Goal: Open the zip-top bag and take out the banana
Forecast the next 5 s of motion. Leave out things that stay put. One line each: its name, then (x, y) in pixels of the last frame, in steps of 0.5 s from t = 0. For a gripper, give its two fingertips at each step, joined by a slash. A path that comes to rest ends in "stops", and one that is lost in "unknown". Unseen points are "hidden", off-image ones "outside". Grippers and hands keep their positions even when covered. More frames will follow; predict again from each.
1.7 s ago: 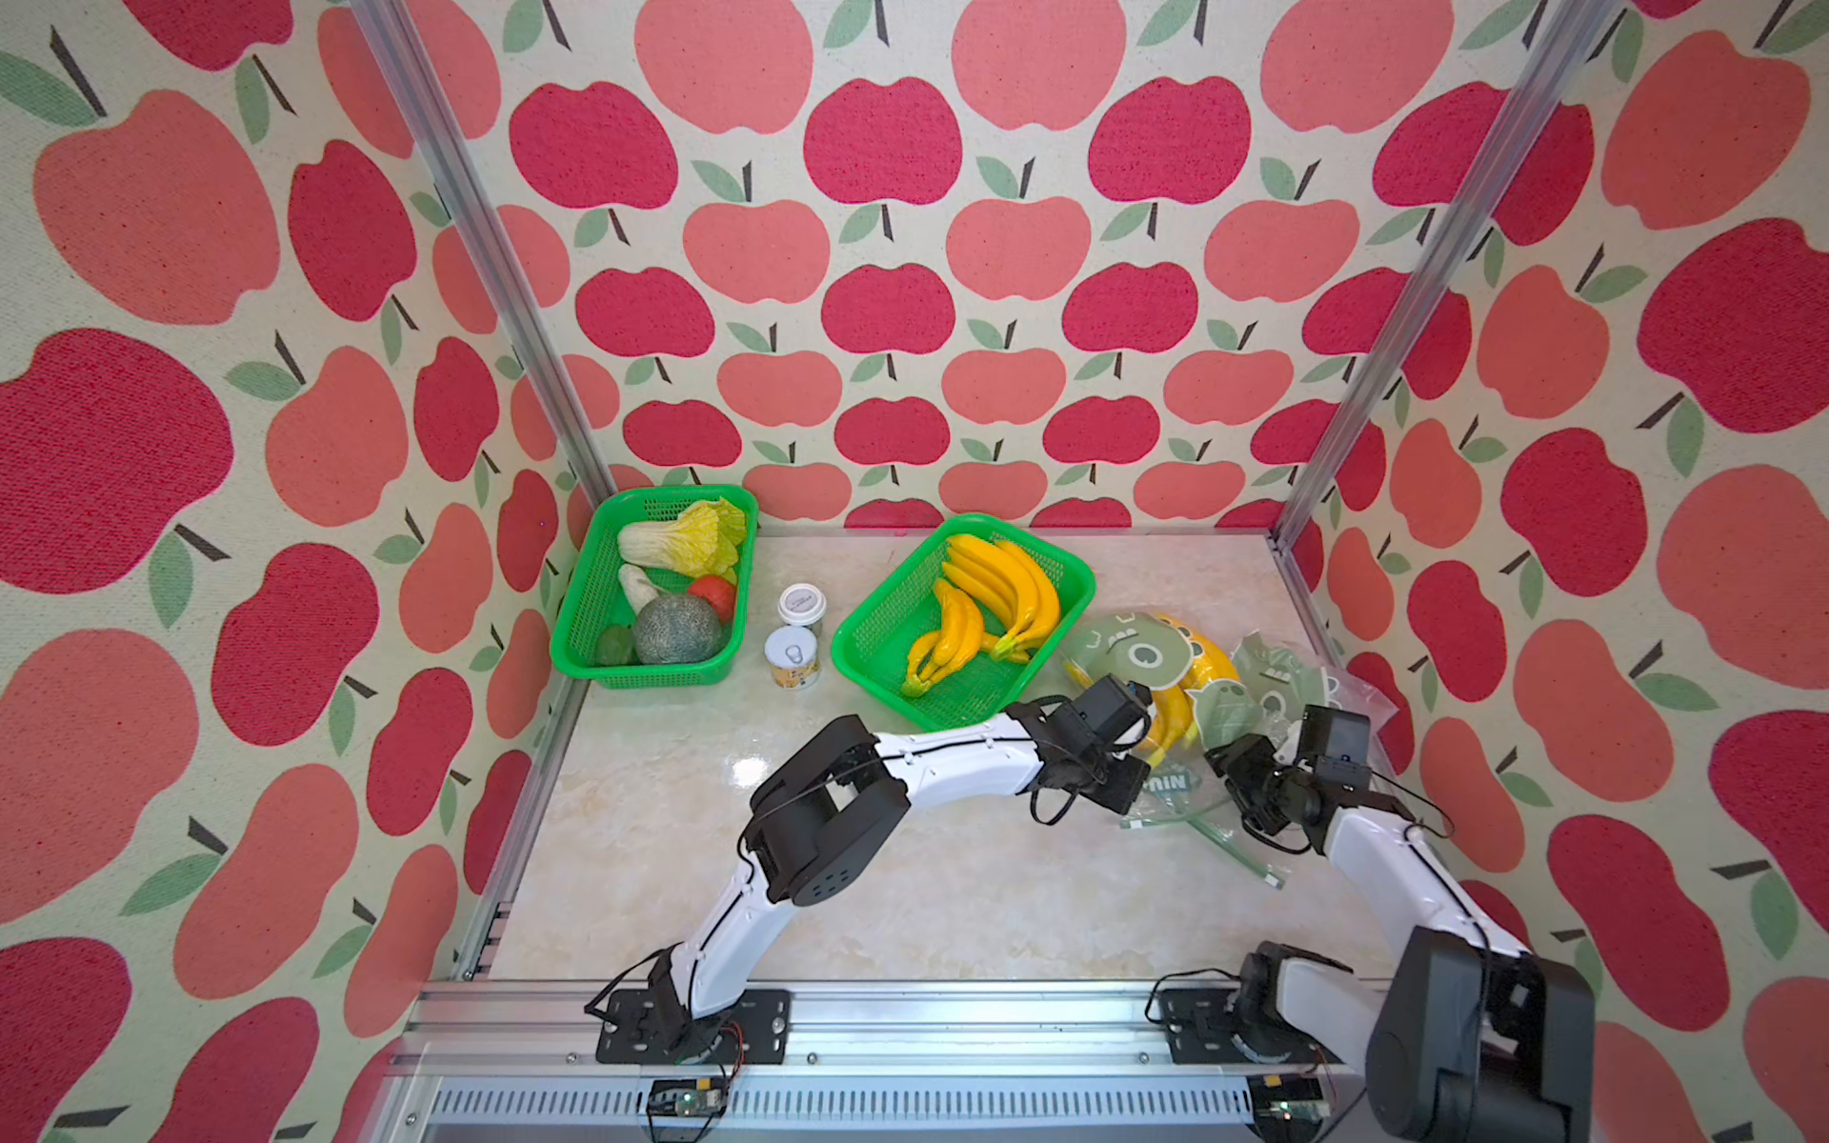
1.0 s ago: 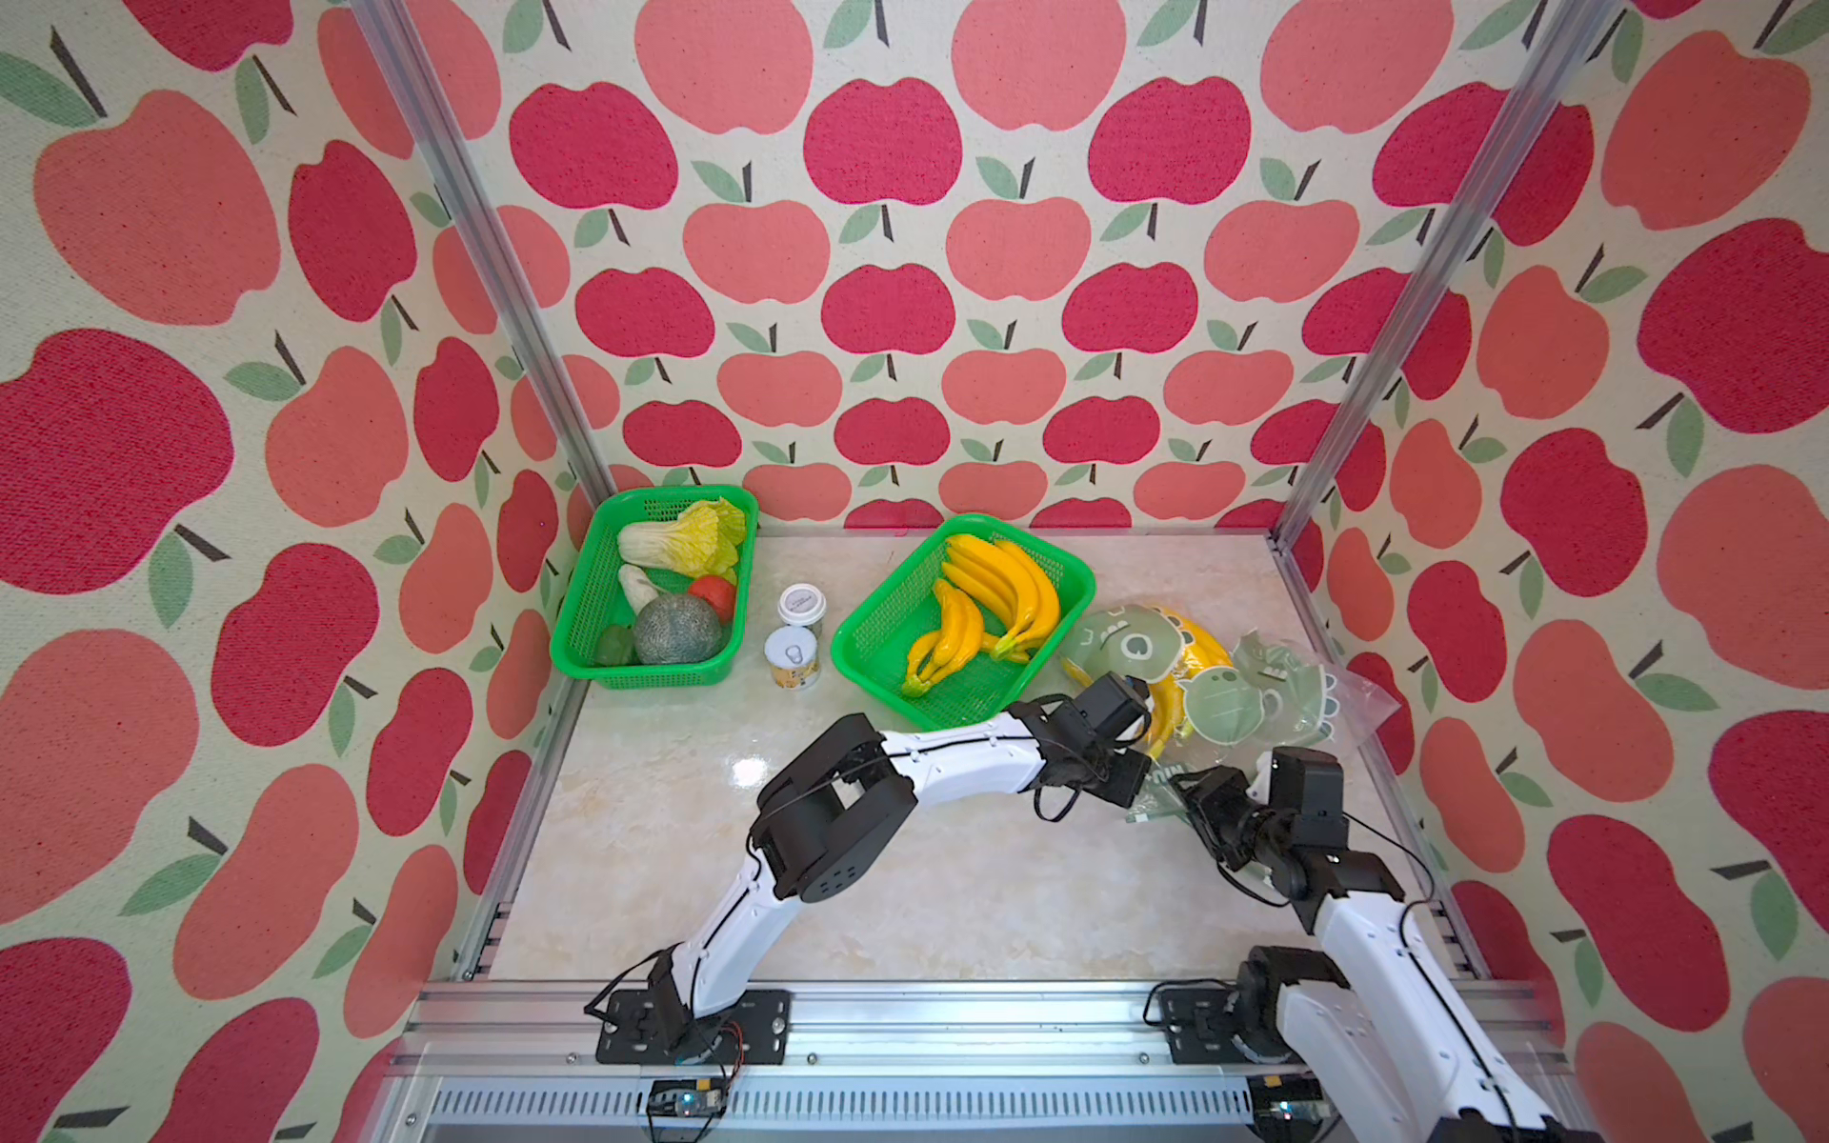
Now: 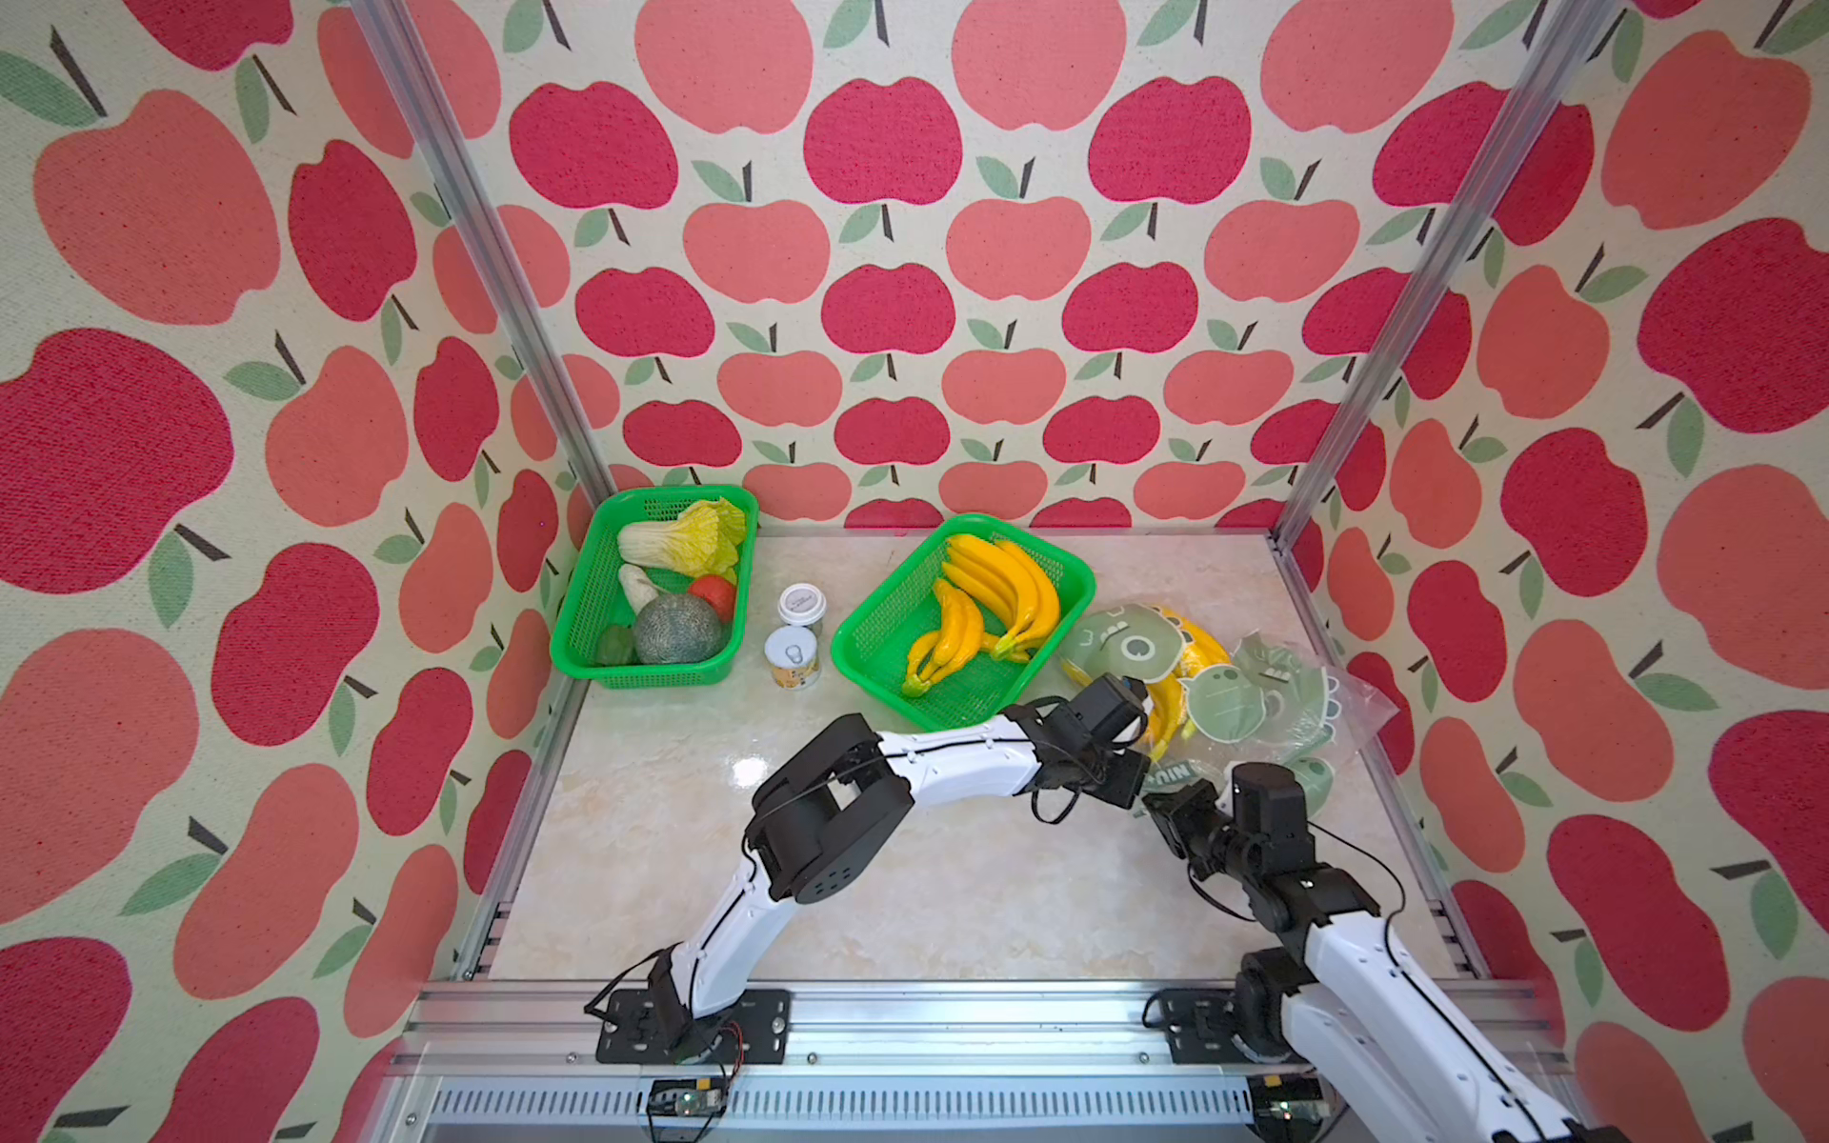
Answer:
robot's left gripper: (1136, 785)/(1138, 786) (1115, 790)/(1141, 799) (1120, 790)/(1142, 796) (1137, 795)/(1138, 795) (1138, 798)/(1139, 798) (1118, 803)/(1119, 803) (1147, 796)/(1176, 836) (1145, 782)/(1159, 814) (1149, 777)/(1155, 789) stops
robot's right gripper: (1145, 798)/(1148, 803) (1150, 794)/(1152, 799) (1146, 792)/(1148, 797) (1148, 796)/(1151, 801) (1158, 796)/(1161, 802) (1183, 786)/(1186, 792) (1165, 776)/(1168, 782) stops

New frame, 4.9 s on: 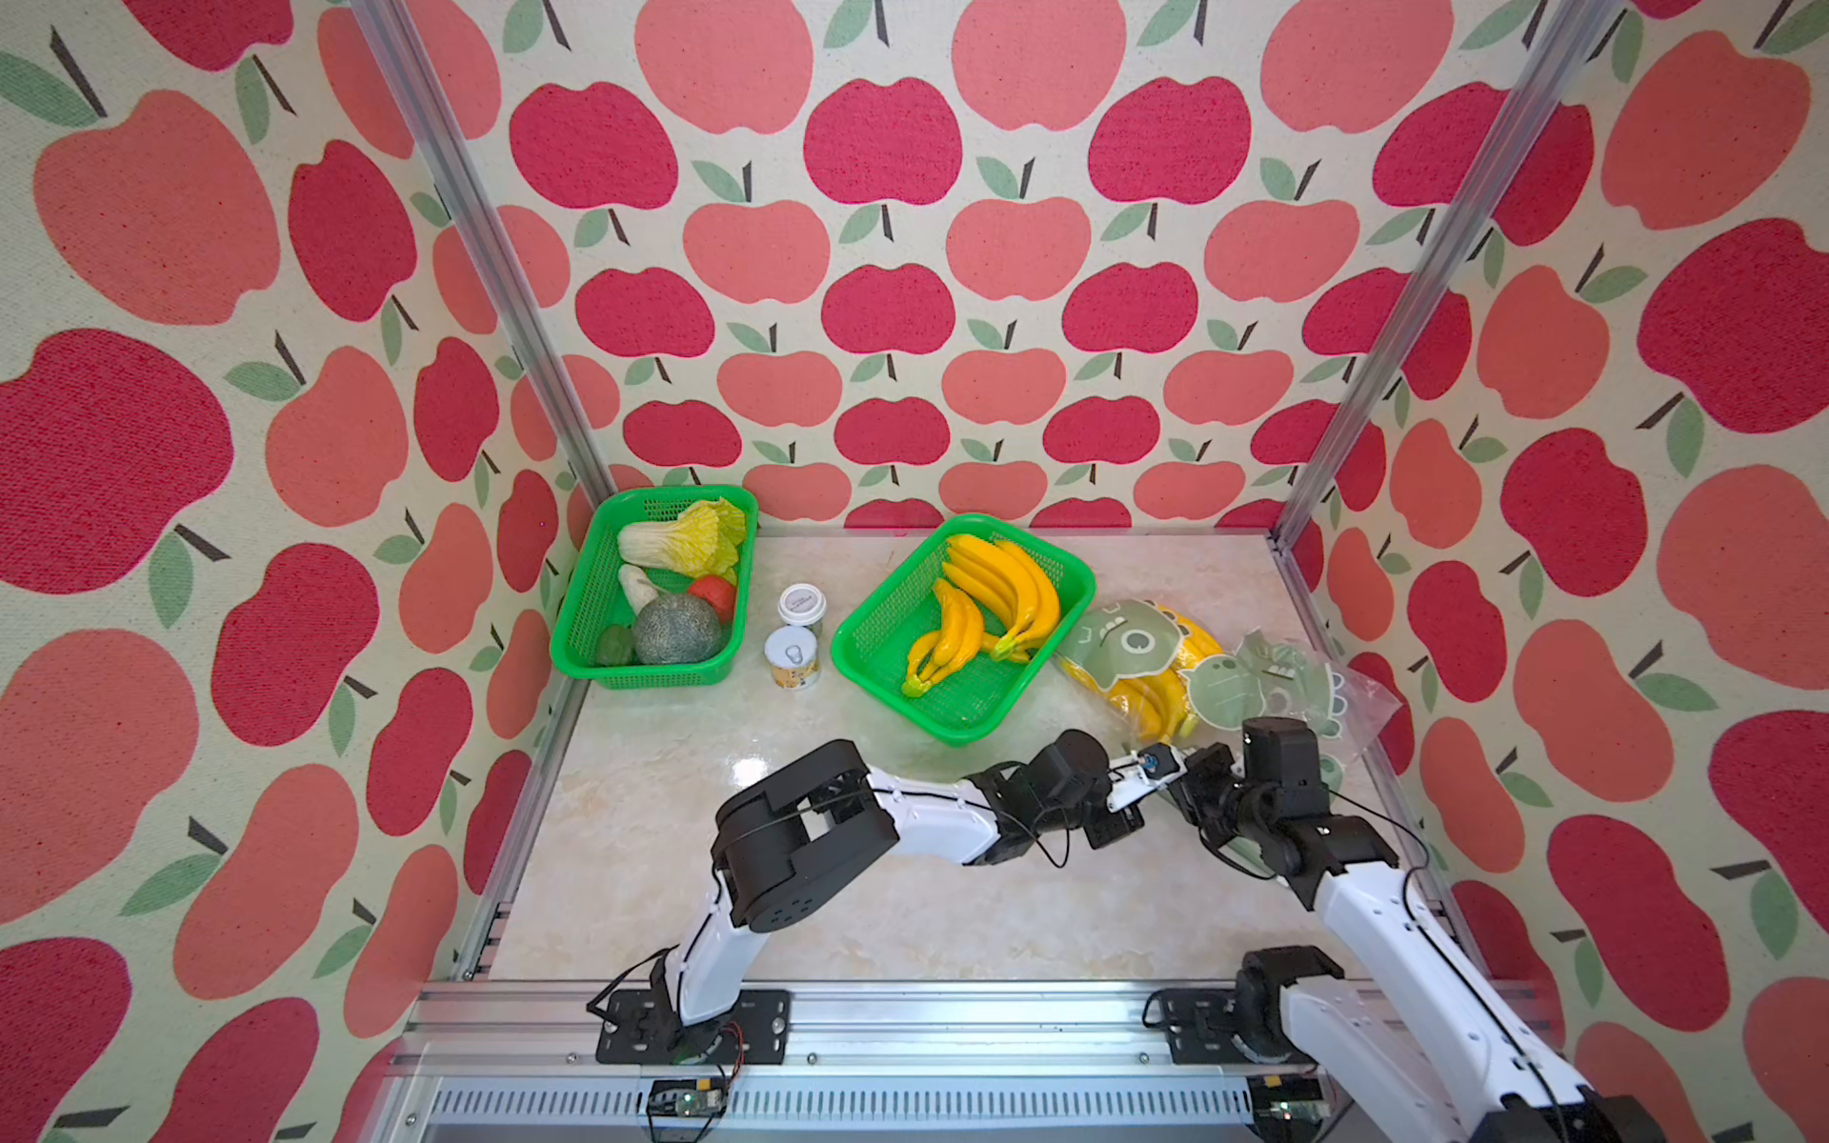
robot's left gripper: (1151, 788)/(1151, 789) (1153, 791)/(1153, 792) (1137, 796)/(1137, 796) (1088, 790)/(1089, 791) (1119, 775)/(1132, 801) (1156, 785)/(1167, 816) (1154, 788)/(1154, 789) (1143, 795)/(1143, 796) stops
robot's right gripper: (1163, 770)/(1165, 776) (1172, 774)/(1174, 780) (1187, 780)/(1188, 786) (1249, 774)/(1250, 780) (1231, 760)/(1233, 765) (1214, 764)/(1215, 770) (1214, 766)/(1216, 772) (1203, 777)/(1205, 783) (1199, 770)/(1201, 776) (1194, 765)/(1198, 777) (1187, 777)/(1193, 795)

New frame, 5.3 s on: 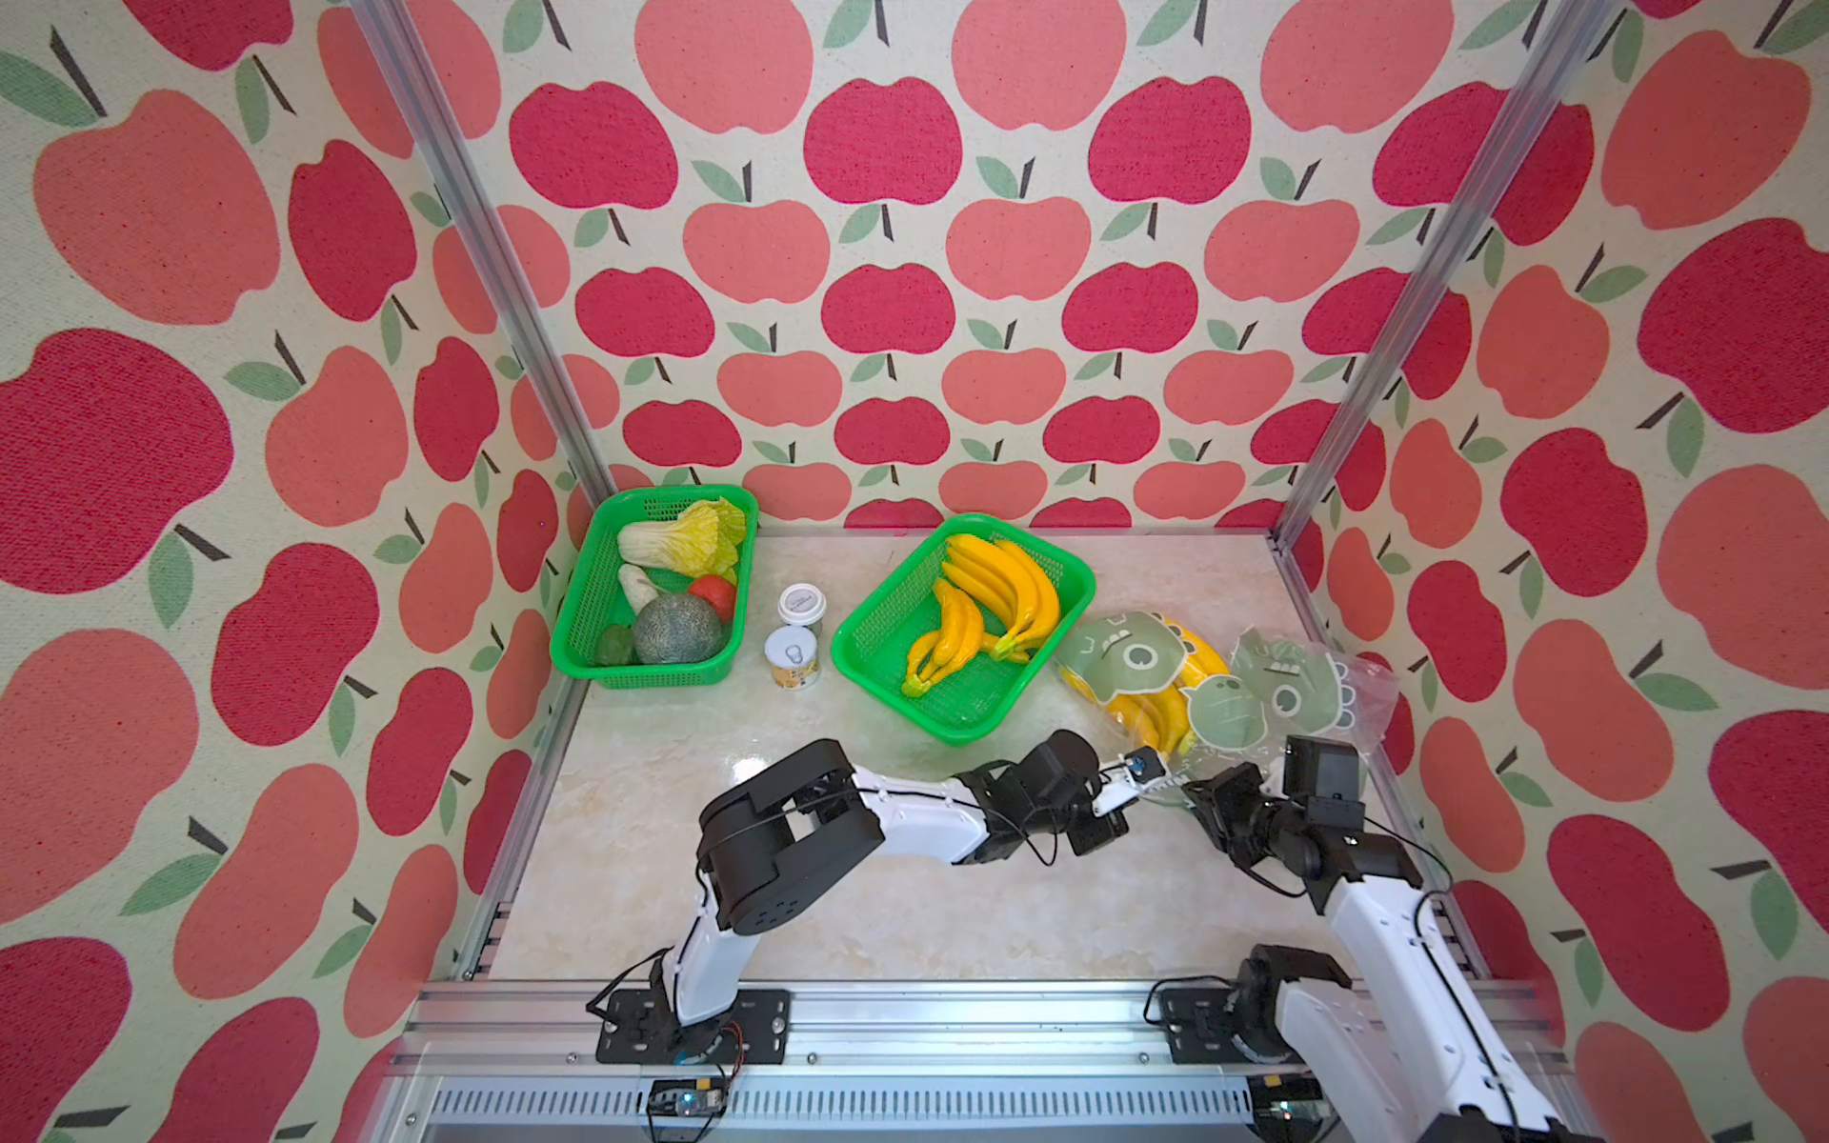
clear zip-top bag with green print: (1169, 706) (1169, 706) (1169, 706) (1165, 706) (1159, 709) (1151, 712) (1144, 712) (1133, 715) (1117, 718) stops
yellow banana bunch: (1135, 706) (1135, 706) (1134, 706) (1128, 709) (1121, 712) (1111, 714) (1105, 714) (1097, 715) (1082, 718) stops
yellow banana bunch: (1180, 674) (1180, 674) (1180, 675) (1177, 678) (1173, 681) (1168, 686) (1165, 690) (1161, 697) (1151, 706) stops
robot's left gripper: (1134, 799)/(1134, 800) (1134, 799)/(1134, 800) (1136, 801)/(1137, 802) (1136, 803)/(1136, 804) (1121, 805)/(1121, 806) (1083, 796)/(1083, 797) (1069, 789)/(1070, 789) (1033, 757)/(1034, 758) (1013, 743)/(1014, 744) (999, 739)/(1000, 740) (996, 738)/(1002, 746)
robot's right gripper: (1184, 786)/(1191, 804) (1183, 789)/(1186, 797) (1189, 783)/(1192, 790) (1194, 789)/(1196, 795) (1223, 784)/(1225, 791) (1255, 788)/(1257, 794) (1258, 786)/(1260, 796) (1222, 710)/(1249, 735) (1089, 764)/(1126, 761) (1078, 787)/(1115, 777) (1087, 772)/(1117, 765)

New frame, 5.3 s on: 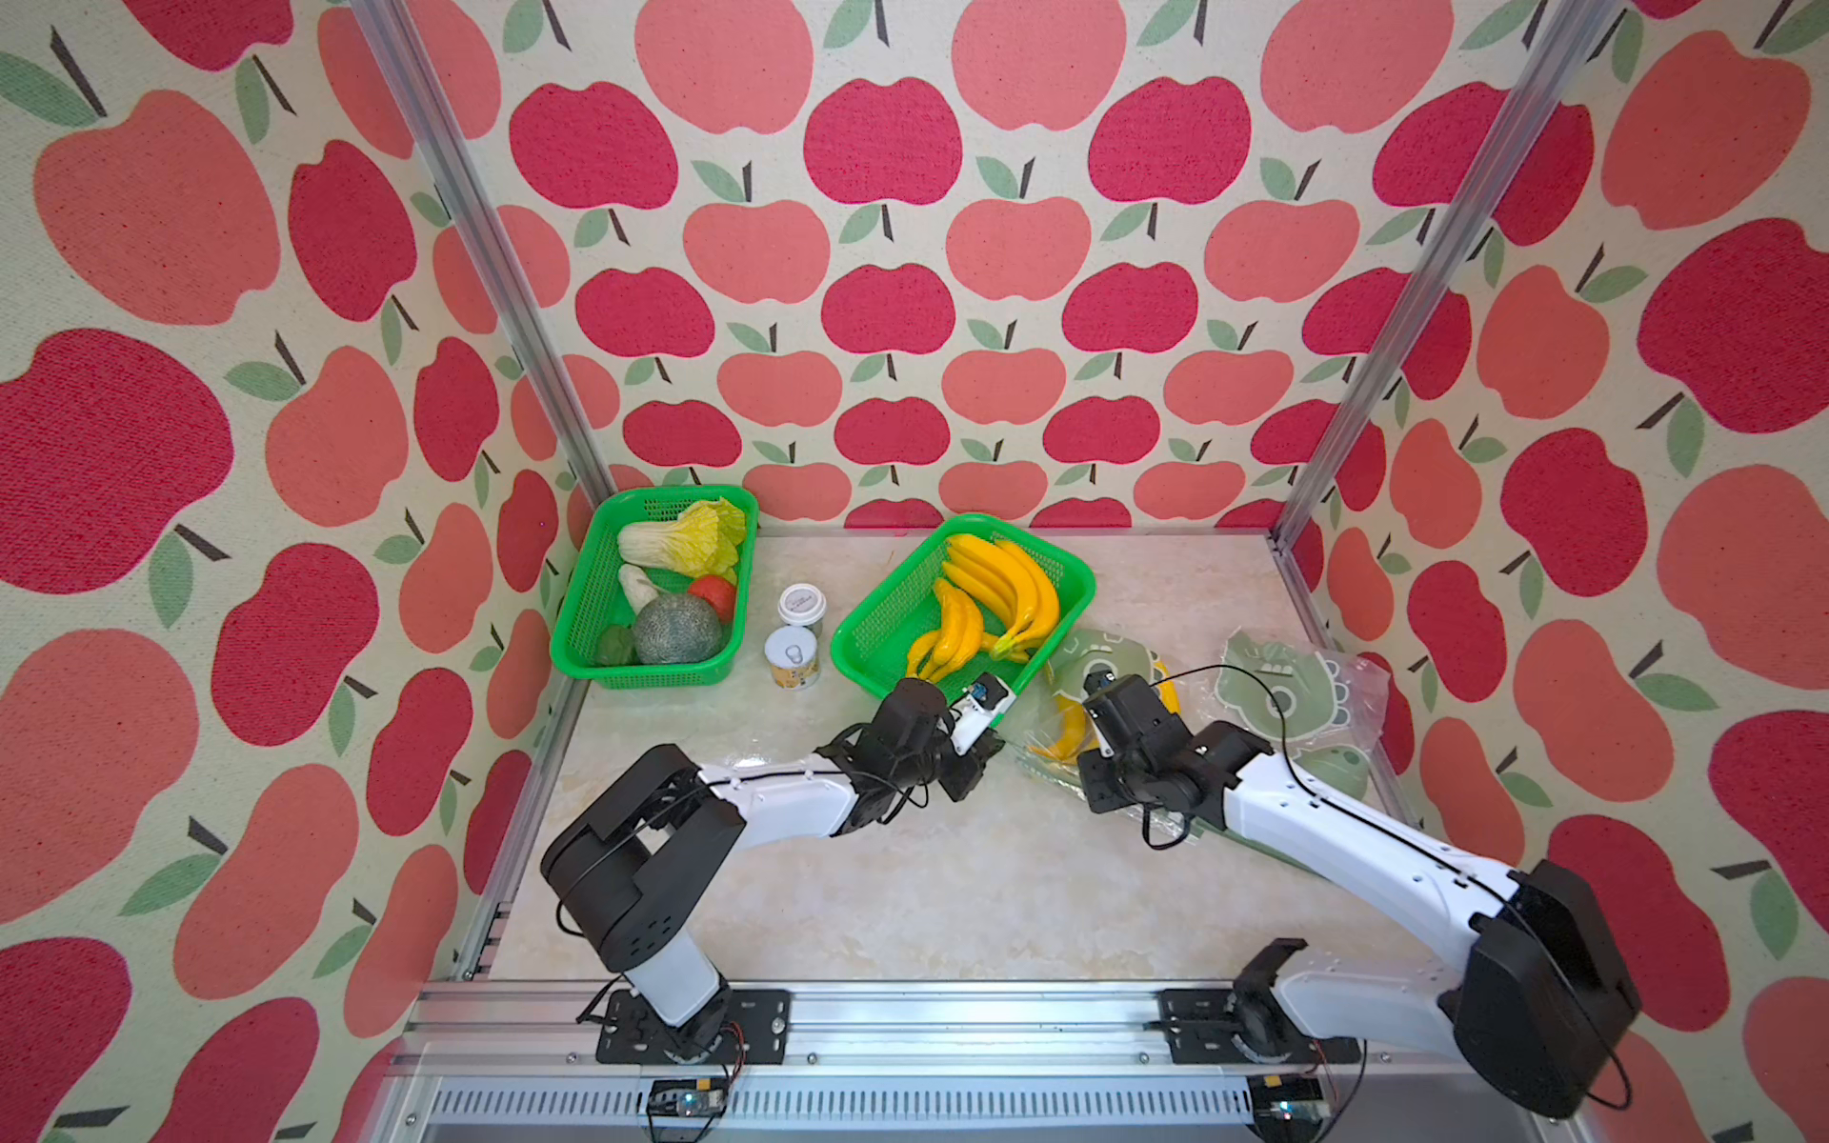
robot's left gripper: (994, 736)/(1001, 745) (974, 714)/(990, 729) (1037, 777)/(1054, 797) (1053, 741)/(1088, 780) (1025, 726)/(1058, 768) (1018, 725)/(1044, 768) (1011, 734)/(1031, 766) (1014, 761)/(1025, 780) (1014, 765)/(1021, 778) (1039, 776)/(1045, 785) (1035, 787)/(1040, 796)
robot's right gripper: (1085, 777)/(1110, 770) (1086, 781)/(1087, 781) (1078, 756)/(1079, 755) (1076, 750)/(1077, 750) (1077, 752)/(1088, 751) (1138, 731)/(1163, 741) (1134, 749)/(1157, 761) (1136, 752)/(1159, 764) (1146, 751)/(1175, 770) (1174, 706)/(1202, 742) (1164, 674)/(1186, 711)

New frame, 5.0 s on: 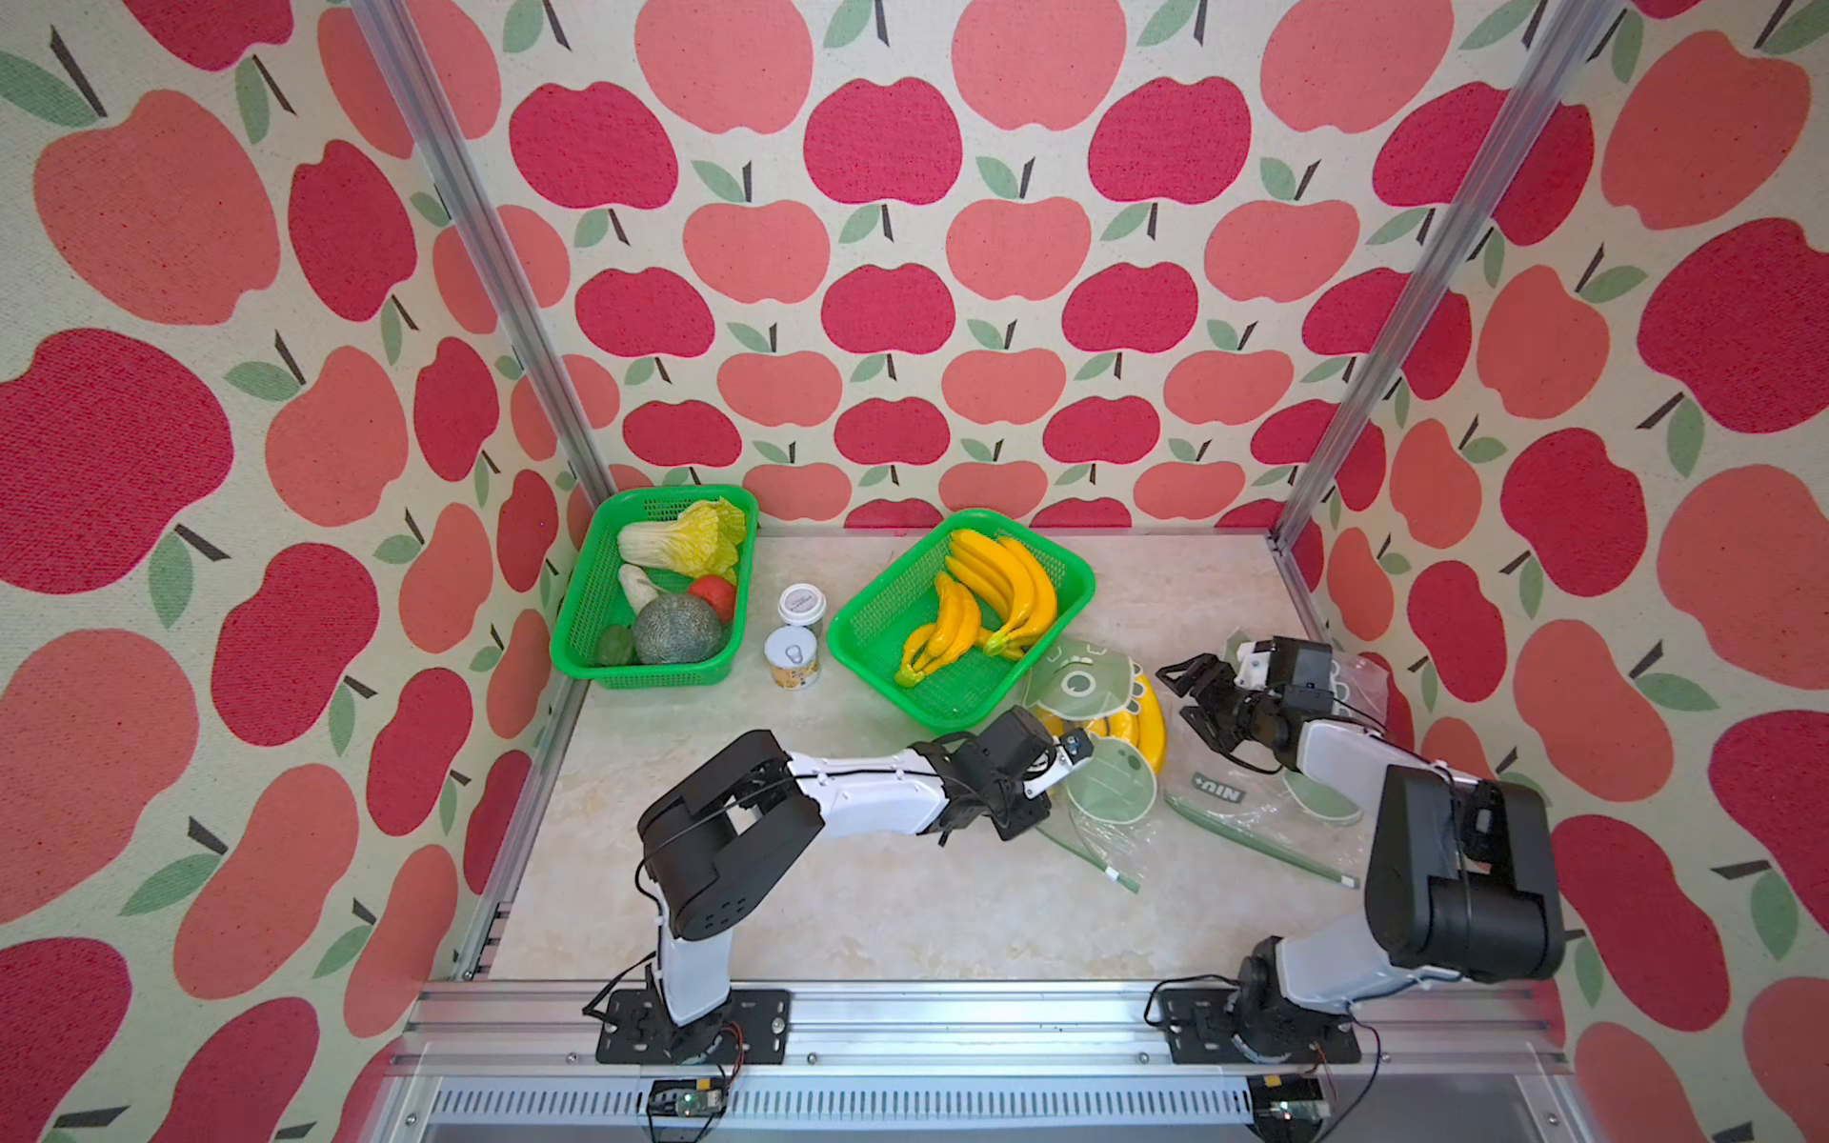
clear zip-top bag with green print: (1094, 749) (1099, 744) (1125, 741) (1134, 738) (1135, 747) (1136, 750) (1136, 750) (1138, 748) (1145, 744) (1147, 737) (1144, 728)
yellow banana bunch: (1072, 737) (1074, 737) (1097, 740) (1101, 742) (1098, 762) (1097, 770) (1082, 776) (1075, 794) (1083, 830) (1069, 818) (1040, 768)
yellow banana bunch: (1132, 723) (1137, 723) (1160, 730) (1159, 734) (1154, 761) (1152, 778) (1145, 782) (1140, 780) (1142, 776) (1136, 764) (1123, 746)
robot's left gripper: (1035, 787)/(1040, 796) (1037, 786)/(1043, 796) (1051, 781)/(1056, 791) (1049, 792)/(1055, 801) (1045, 810)/(1050, 820) (1030, 829)/(1036, 839) (1008, 833)/(1013, 843) (996, 853)/(999, 864) (1005, 890)/(1007, 902) (974, 903)/(977, 916) (956, 874)/(960, 886)
robot's right gripper: (1159, 672)/(1181, 709) (1163, 681)/(1164, 682) (1206, 665)/(1207, 666) (1165, 658)/(1166, 659) (1216, 677)/(1217, 677) (1221, 674)/(1222, 675) (1226, 687)/(1227, 688) (1229, 681)/(1230, 682) (1231, 676)/(1231, 677) (1241, 667)/(1242, 668) (1246, 670)/(1247, 671)

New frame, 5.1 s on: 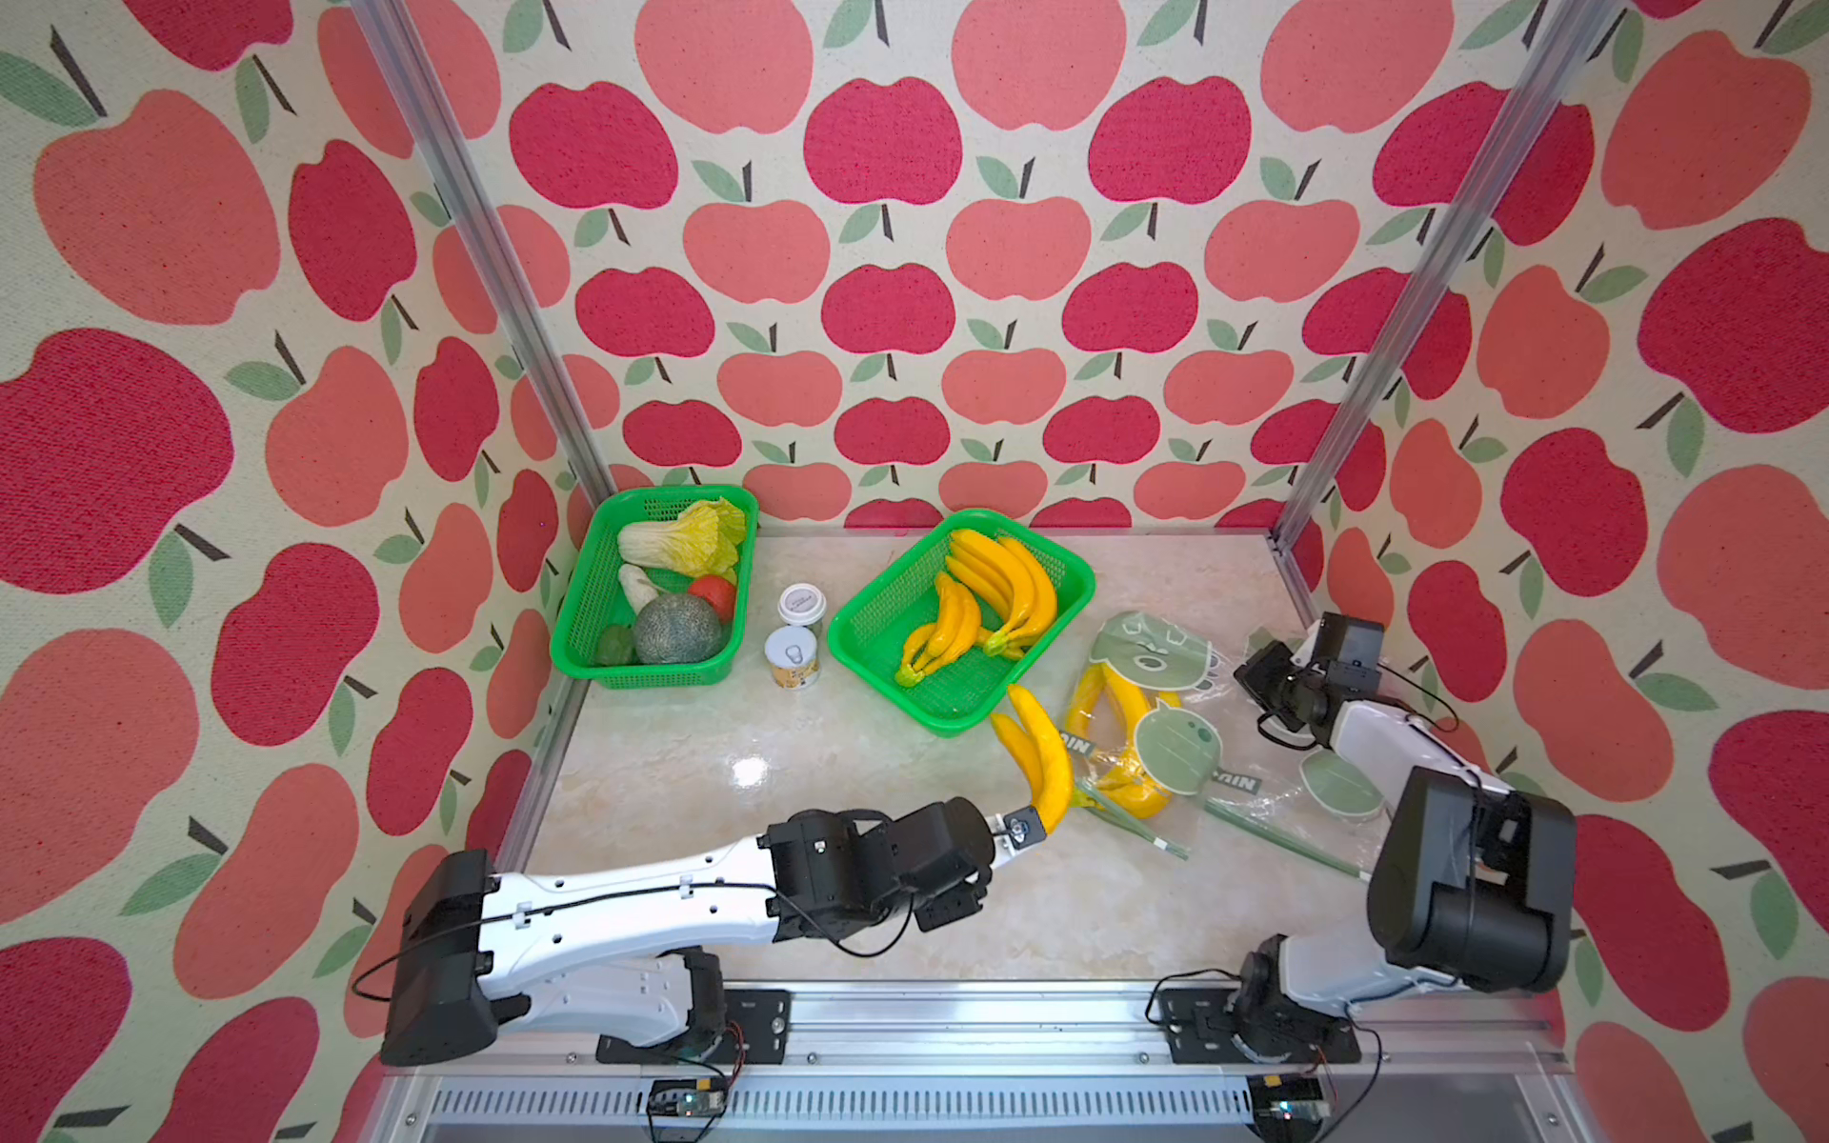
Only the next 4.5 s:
yellow banana bunch: (1034, 757) (996, 607) (952, 584) (954, 600) (963, 610) stops
robot's left gripper: (972, 844)/(977, 857) (990, 681)/(996, 691) (927, 654)/(933, 661) (917, 667)/(939, 692) (968, 668)/(993, 703) (1029, 790)/(1039, 817) (1055, 779)/(1068, 809) (1097, 783)/(1104, 802) (1097, 815)/(1100, 826) (1094, 821)/(1096, 832)
robot's right gripper: (1246, 670)/(1246, 671) (1245, 676)/(1246, 676) (1244, 680)/(1244, 681) (1243, 680)/(1244, 681) (1241, 674)/(1254, 689) (1216, 696)/(1242, 720) (1195, 739)/(1222, 764) (1193, 736)/(1219, 761) (1222, 686)/(1247, 720) (1209, 691)/(1213, 697)

